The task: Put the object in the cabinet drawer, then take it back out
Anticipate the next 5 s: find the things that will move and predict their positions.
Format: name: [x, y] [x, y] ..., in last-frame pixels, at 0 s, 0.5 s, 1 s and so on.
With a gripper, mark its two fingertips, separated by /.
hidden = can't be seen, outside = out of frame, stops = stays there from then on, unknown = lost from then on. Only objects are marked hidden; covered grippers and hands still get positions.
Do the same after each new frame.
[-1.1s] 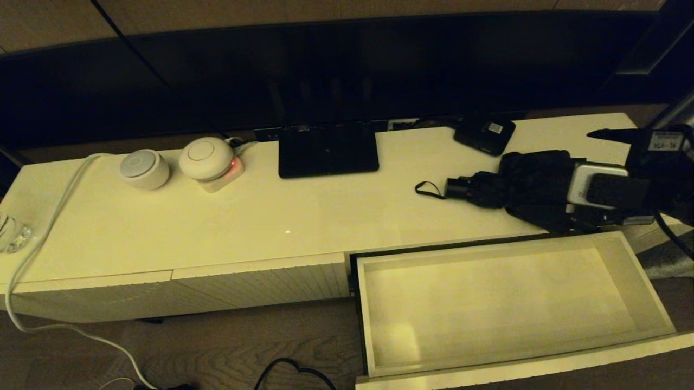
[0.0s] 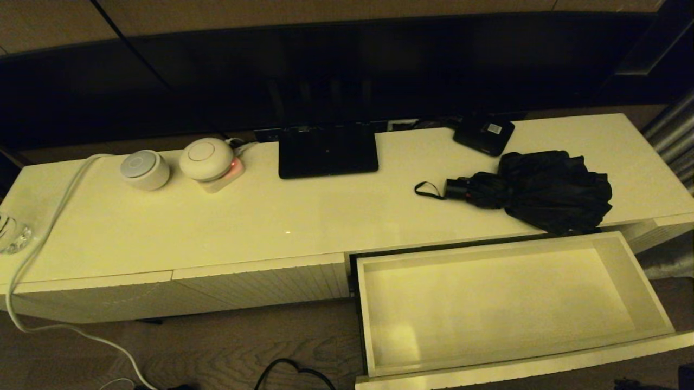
white cabinet drawer: [513, 312] [513, 312] [513, 312] [513, 312] [506, 290] [497, 262] [487, 230] [483, 215] stops
robot's right gripper: [617, 383]/[617, 382] outside outside [558, 389]/[558, 388] [538, 352]/[538, 351] [527, 311]/[527, 310] [514, 268]/[514, 266] [508, 252]/[508, 251] [536, 261]/[536, 260] [658, 272]/[659, 271] outside

